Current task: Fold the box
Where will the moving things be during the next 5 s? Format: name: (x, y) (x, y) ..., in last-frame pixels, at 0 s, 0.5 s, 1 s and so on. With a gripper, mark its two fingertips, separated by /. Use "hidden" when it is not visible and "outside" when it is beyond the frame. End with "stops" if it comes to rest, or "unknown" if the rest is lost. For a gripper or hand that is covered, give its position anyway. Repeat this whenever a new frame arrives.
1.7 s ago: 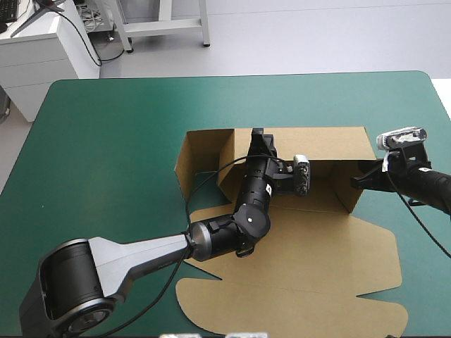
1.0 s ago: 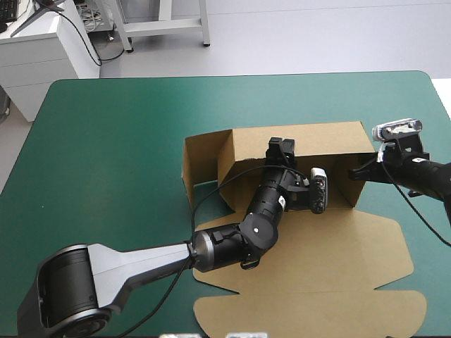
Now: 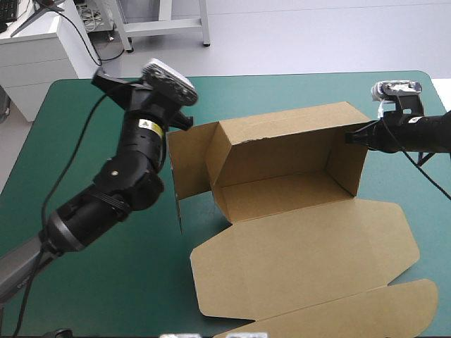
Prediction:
brown cardboard box: (303, 225) (295, 226) (285, 227) stops
left gripper: (101, 70)/(140, 82) (87, 105)/(107, 111) (81, 131)/(87, 133) (83, 135)/(87, 136) (83, 135)/(87, 137) (85, 136)/(89, 137) (86, 136)/(91, 137) (88, 136)/(93, 138) (92, 139)/(96, 140) (96, 142)/(101, 143) (98, 144)/(102, 145)
right gripper: (358, 131)/(365, 130) (335, 127)/(342, 125) (308, 129)/(315, 127) (304, 140)/(312, 138) (306, 139)/(323, 135) (310, 141)/(328, 137) (314, 145)/(330, 142) (318, 150)/(332, 147) (317, 155)/(329, 152) (315, 160)/(324, 158) (313, 160)/(321, 157)

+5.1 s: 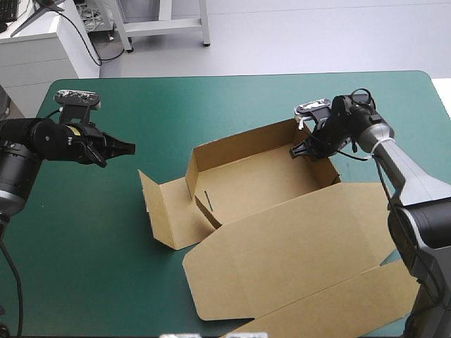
brown cardboard box: (283, 230) (270, 202) (275, 174) (263, 169) (259, 168) (249, 171) (249, 170) (242, 182) (220, 193) (210, 206) (200, 215)
left gripper: (98, 144)/(102, 146) (84, 146)/(85, 149) (90, 130)/(90, 134) (109, 127)/(108, 131) (119, 126)/(118, 131) (124, 126)/(124, 130) (134, 121)/(134, 126) (141, 114)/(141, 119) (141, 112)/(141, 119) (146, 132)/(146, 138) (129, 149)/(134, 153)
right gripper: (312, 160)/(321, 157) (322, 136)/(329, 134) (338, 108)/(344, 106) (328, 101)/(335, 100) (324, 101)/(332, 99) (313, 99)/(321, 97) (311, 99)/(318, 97) (290, 105)/(298, 103) (264, 112)/(272, 110) (246, 121)/(254, 119) (235, 130)/(243, 128)

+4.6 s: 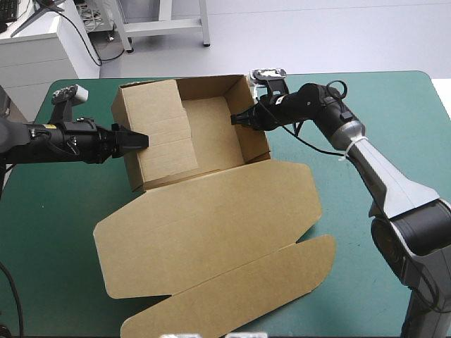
brown cardboard box: (209, 210) (197, 216) (186, 223) (184, 227) (198, 227) (232, 231) (248, 238) (250, 243) stops
left gripper: (147, 138)/(147, 144) (124, 152)/(130, 155) (100, 167)/(112, 166) (92, 172)/(108, 169) (113, 161)/(130, 159) (151, 167)/(163, 166) (173, 176)/(181, 176) (178, 178)/(191, 178) (175, 173)/(199, 173) (173, 169)/(207, 168) (168, 151)/(201, 152)
right gripper: (242, 124)/(249, 122) (233, 132)/(241, 130) (225, 139)/(233, 137) (228, 146)/(237, 144) (251, 149)/(260, 148) (281, 153)/(289, 151) (295, 166)/(303, 164) (298, 174)/(308, 172) (297, 176)/(313, 173) (296, 179)/(317, 174) (296, 164)/(321, 160)

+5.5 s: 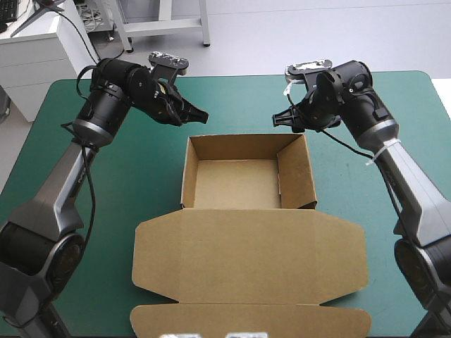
brown cardboard box: (250, 245) (250, 245) (250, 245) (250, 245) (250, 246) (250, 246) (251, 247) (267, 241) (351, 212) (399, 205) (405, 204)
left gripper: (161, 118)/(183, 125) (144, 117)/(160, 123) (134, 162)/(143, 170) (125, 223)/(130, 226) (116, 256)/(119, 259) (106, 288)/(108, 291) (101, 298)/(104, 301) (103, 303)/(106, 307) stops
right gripper: (297, 132)/(323, 131) (299, 147)/(325, 145) (297, 160)/(322, 157) (292, 170)/(316, 167) (294, 171)/(312, 168) (296, 172)/(307, 170) (297, 173)/(305, 170) (317, 169)/(325, 167) (403, 155)/(412, 154) outside outside

